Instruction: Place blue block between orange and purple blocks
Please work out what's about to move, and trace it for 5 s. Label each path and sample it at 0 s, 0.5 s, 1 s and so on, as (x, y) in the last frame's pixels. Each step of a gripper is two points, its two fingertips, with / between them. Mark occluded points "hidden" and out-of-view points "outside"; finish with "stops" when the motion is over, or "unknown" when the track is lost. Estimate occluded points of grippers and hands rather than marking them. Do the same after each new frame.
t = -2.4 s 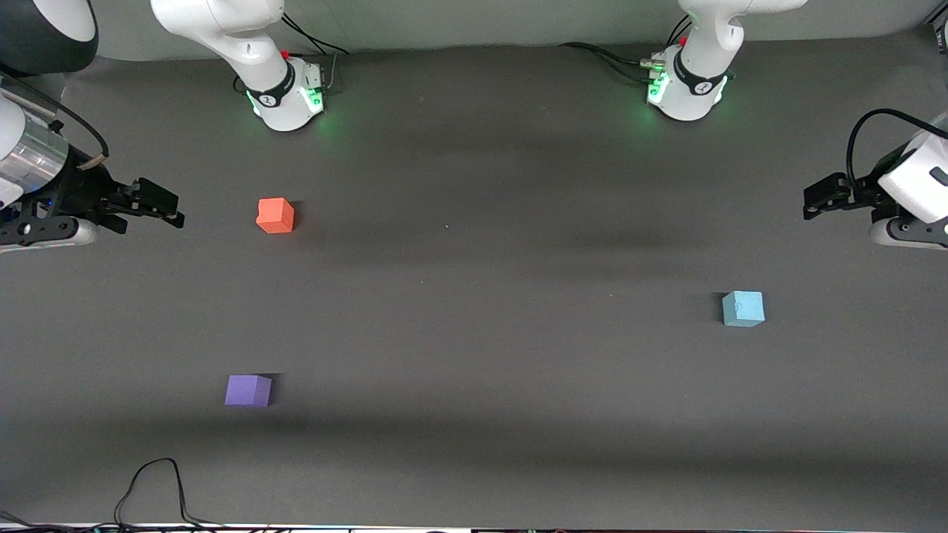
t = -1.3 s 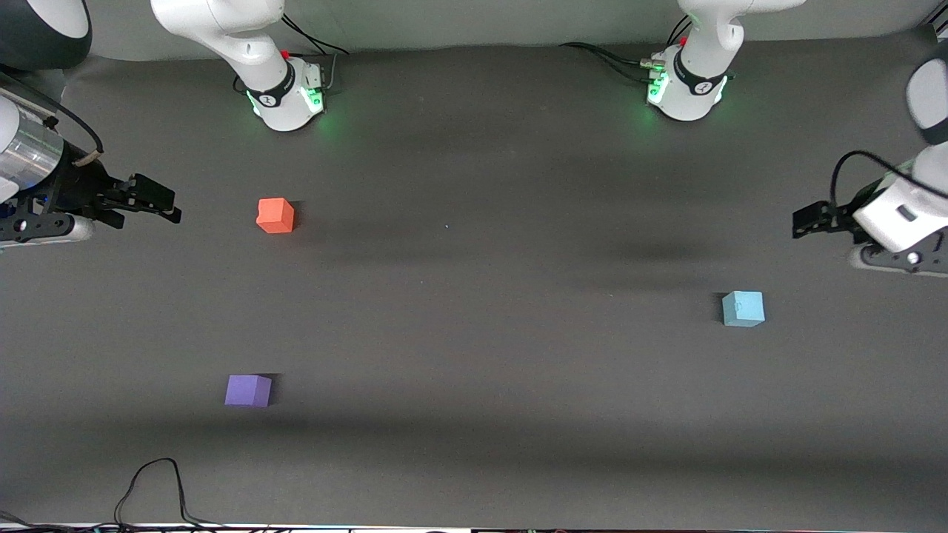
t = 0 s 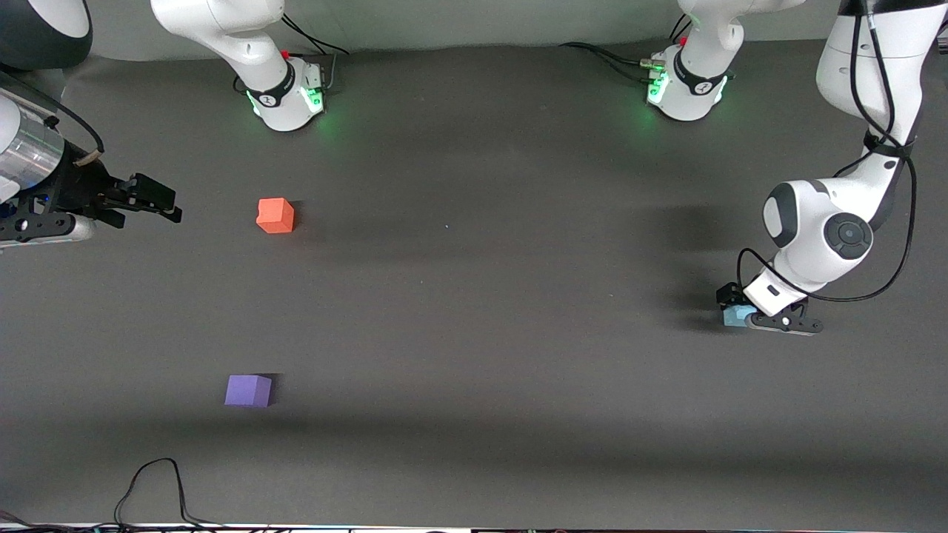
light blue block: (744, 308) (746, 309) (788, 283) (693, 252) hidden (456, 255) stops
robot's left gripper: (724, 307)/(765, 312) (733, 312)/(757, 314) (774, 294)/(802, 296) (699, 257)/(730, 255) (483, 244)/(510, 241) (443, 255)/(465, 252) (442, 264)/(467, 262) (444, 273)/(485, 265) (602, 296)/(653, 285) (758, 249)/(816, 246) (784, 228)/(843, 227)
robot's right gripper: (126, 222)/(178, 217) (126, 221)/(178, 216) (126, 221)/(178, 216) (128, 222)/(180, 217) (129, 222)/(181, 217) (131, 223)/(182, 218) (131, 223)/(182, 218) (131, 223)/(182, 218) (169, 215)/(221, 207) (310, 166)/(365, 161) (383, 159)/(436, 156)

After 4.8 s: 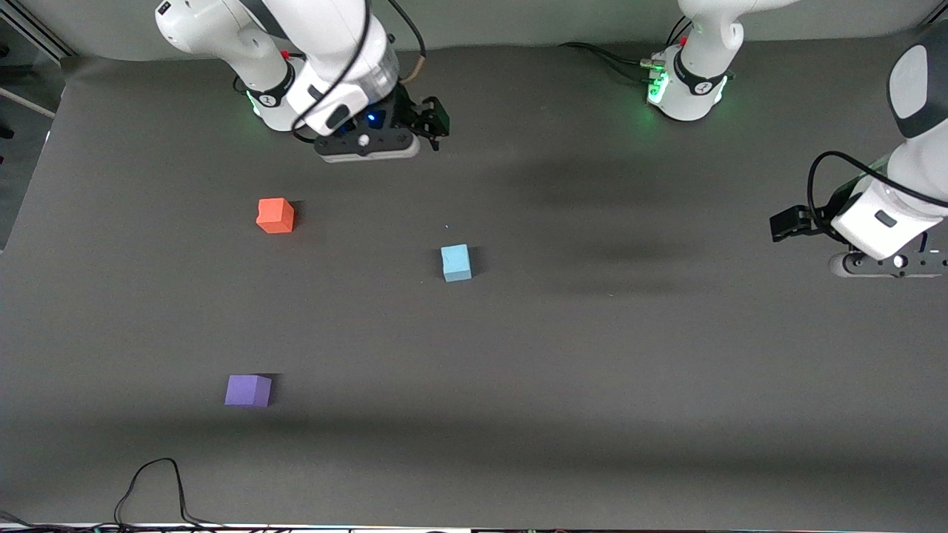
light blue block: (456, 262) (456, 262) (456, 262) (456, 262) (455, 265) (445, 274) (393, 242) (337, 241) (242, 245) (135, 249) (185, 270)
robot's left gripper: (777, 236)/(836, 235) (807, 221)/(869, 219) (814, 225)/(877, 224) (809, 215)/(871, 215) stops
robot's right gripper: (378, 149)/(432, 145) (407, 191)/(456, 188) (426, 240)/(468, 236) (439, 256)/(476, 251) (440, 259)/(475, 255) (433, 272)/(457, 270) (377, 228)/(409, 227) (324, 231)/(357, 230) (211, 252)/(244, 251) (126, 244)/(156, 242) (179, 255)/(205, 254)

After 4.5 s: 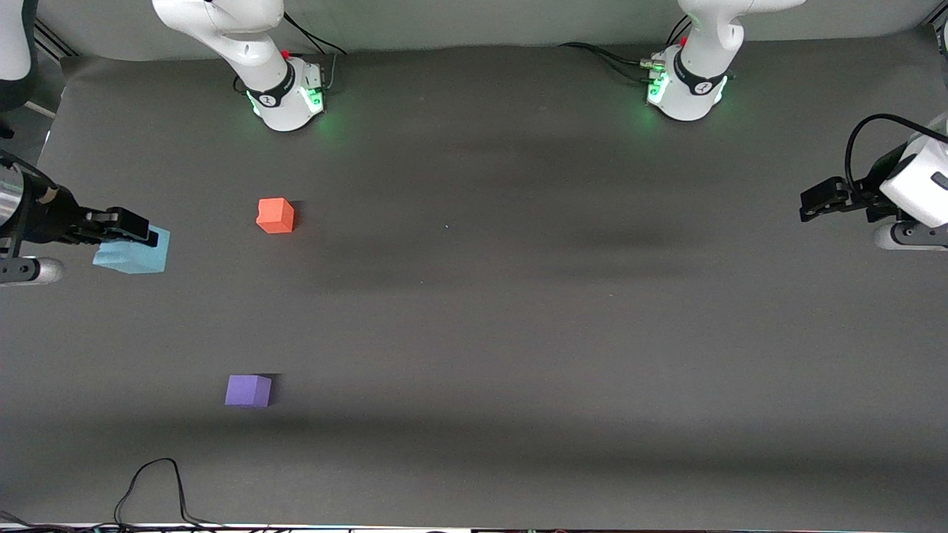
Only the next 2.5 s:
light blue block: (132, 249) (186, 270) (241, 292) (264, 306) stops
robot's right gripper: (126, 243)/(156, 241) (181, 255)/(207, 255) (238, 284)/(260, 283) (260, 305)/(280, 305) (248, 306)/(282, 305) (186, 265)/(230, 260)

